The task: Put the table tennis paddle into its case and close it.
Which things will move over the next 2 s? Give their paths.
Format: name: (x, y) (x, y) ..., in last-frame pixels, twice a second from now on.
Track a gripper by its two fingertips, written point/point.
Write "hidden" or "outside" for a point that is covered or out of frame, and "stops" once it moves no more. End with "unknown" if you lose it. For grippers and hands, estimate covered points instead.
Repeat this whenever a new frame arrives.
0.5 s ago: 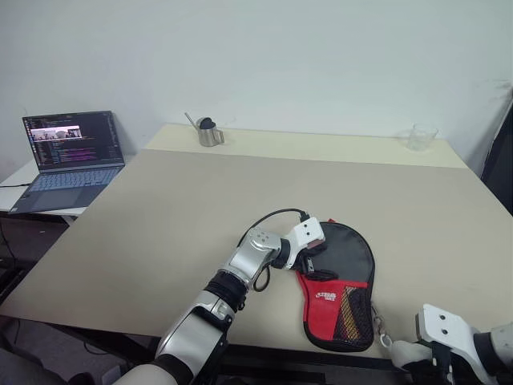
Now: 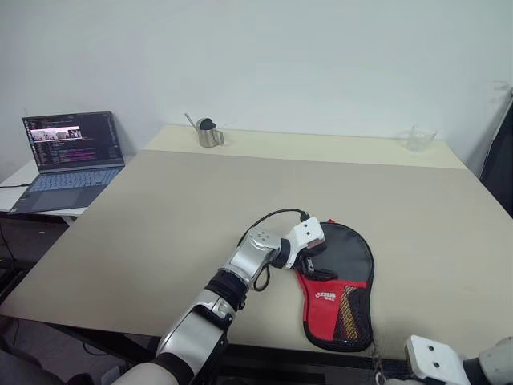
white zipper pull fob: (399, 383) hidden hidden hidden (353, 375)
left gripper: (338, 276)/(327, 247) (337, 277)/(326, 248) (337, 277)/(326, 248) (261, 240)/(250, 210) (184, 202)/(175, 171)

